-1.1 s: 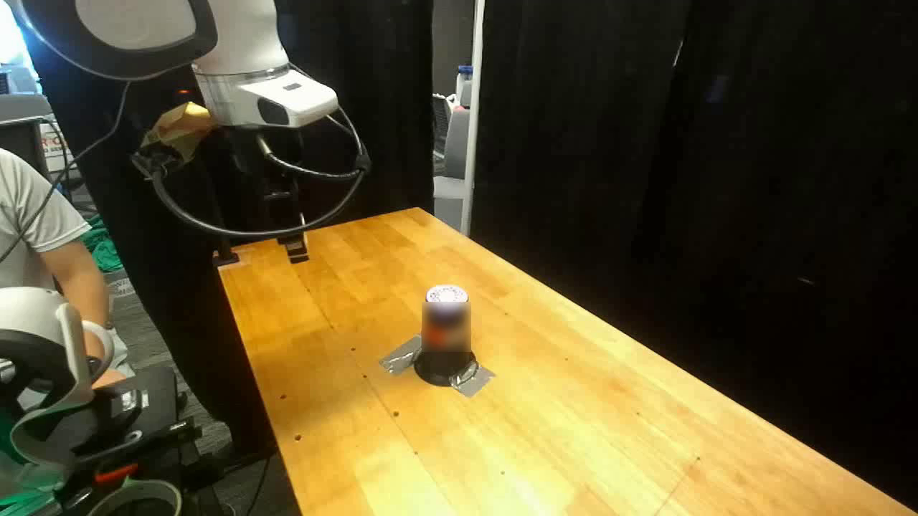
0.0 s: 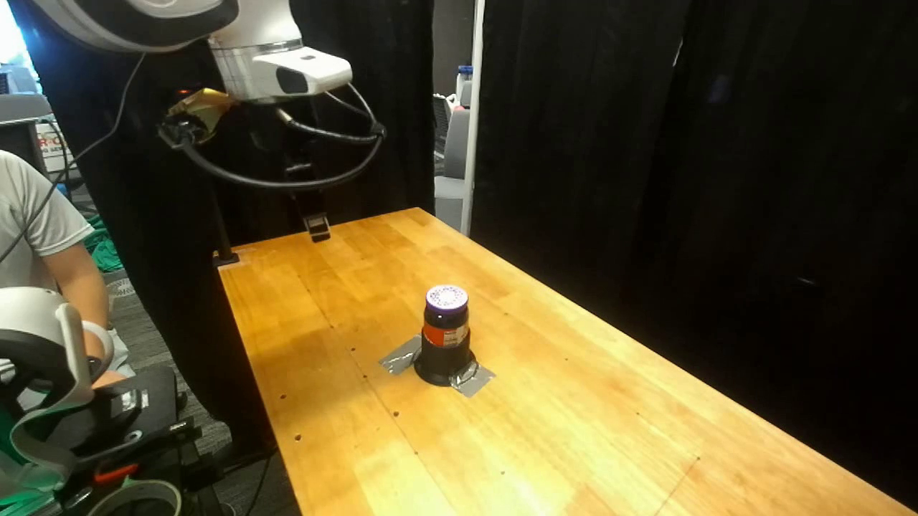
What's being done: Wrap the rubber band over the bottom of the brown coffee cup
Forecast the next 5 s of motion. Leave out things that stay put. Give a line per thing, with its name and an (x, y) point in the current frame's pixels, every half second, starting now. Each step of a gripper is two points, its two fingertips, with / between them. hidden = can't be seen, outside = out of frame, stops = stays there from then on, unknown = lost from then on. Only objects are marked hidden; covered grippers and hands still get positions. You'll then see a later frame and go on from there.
rubber band: (316, 228) (371, 231) (416, 241) (443, 259) (455, 280) (462, 296) (458, 298) (450, 296) (440, 303) (437, 315) (438, 315)
gripper: (323, 238)/(314, 211) (383, 227)/(365, 210) (437, 258)/(413, 239) (459, 275)/(434, 255) (471, 294)/(444, 273) (476, 314)/(450, 291) (472, 323)/(447, 299) (467, 316)/(443, 292) (447, 322)/(425, 296) (431, 336)/(418, 306) (426, 332)/(421, 313)

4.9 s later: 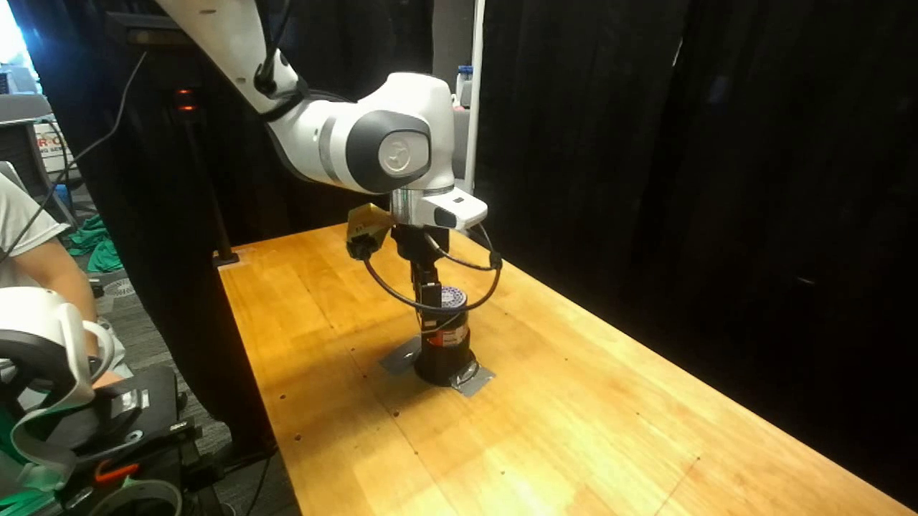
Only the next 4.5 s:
gripper: (428, 334)/(421, 311) (417, 328)/(416, 322) (414, 319)/(414, 314) (411, 324)/(411, 320) (419, 328)/(420, 324) (421, 315)/(422, 310) (420, 308)/(421, 303) (417, 319)/(418, 314) (421, 282)/(422, 277) (383, 315)/(388, 291)

